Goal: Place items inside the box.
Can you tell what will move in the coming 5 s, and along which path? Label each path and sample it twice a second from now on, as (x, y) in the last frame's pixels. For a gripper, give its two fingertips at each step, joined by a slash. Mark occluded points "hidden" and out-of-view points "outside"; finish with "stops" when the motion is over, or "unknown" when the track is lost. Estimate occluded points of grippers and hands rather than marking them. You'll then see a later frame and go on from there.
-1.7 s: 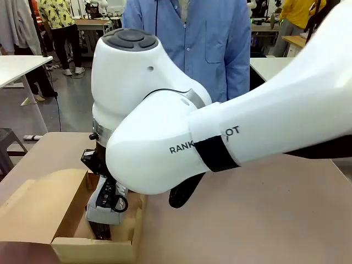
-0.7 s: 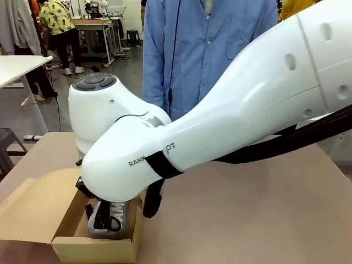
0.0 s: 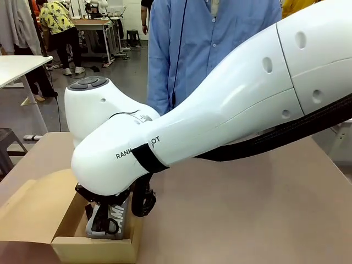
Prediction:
robot's left gripper: outside outside outside outside outside outside outside outside outside outside outside/(3, 165)
robot's right gripper: (118, 211)/(95, 208) (122, 201)/(90, 196) (145, 183)/(109, 175) (200, 200)/(163, 185) (200, 179)/(171, 156) (331, 185)/(334, 143) (330, 212)/(317, 183) (343, 214)/(335, 181) stops

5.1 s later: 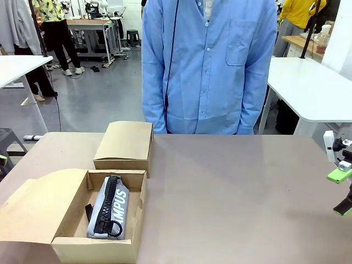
cardboard box with hinged lid: (76, 216) (76, 216) (76, 216) (76, 216) (76, 216) (76, 216) (75, 214) (74, 210) (81, 204) (93, 204) (96, 208)
robot's left gripper: outside/(3, 166) outside/(7, 156) (6, 200)/(17, 175) (3, 215)/(18, 192) (6, 219)/(19, 197) (6, 218)/(18, 196) (24, 208)/(33, 187) (19, 187)/(27, 165) (21, 171)/(33, 144) (81, 173)/(95, 145) (110, 211)/(126, 185)

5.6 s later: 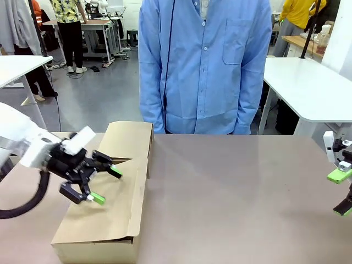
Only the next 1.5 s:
robot's left gripper: (106, 203)/(123, 178) (1, 173)/(39, 154) outside/(19, 162) outside/(19, 158)

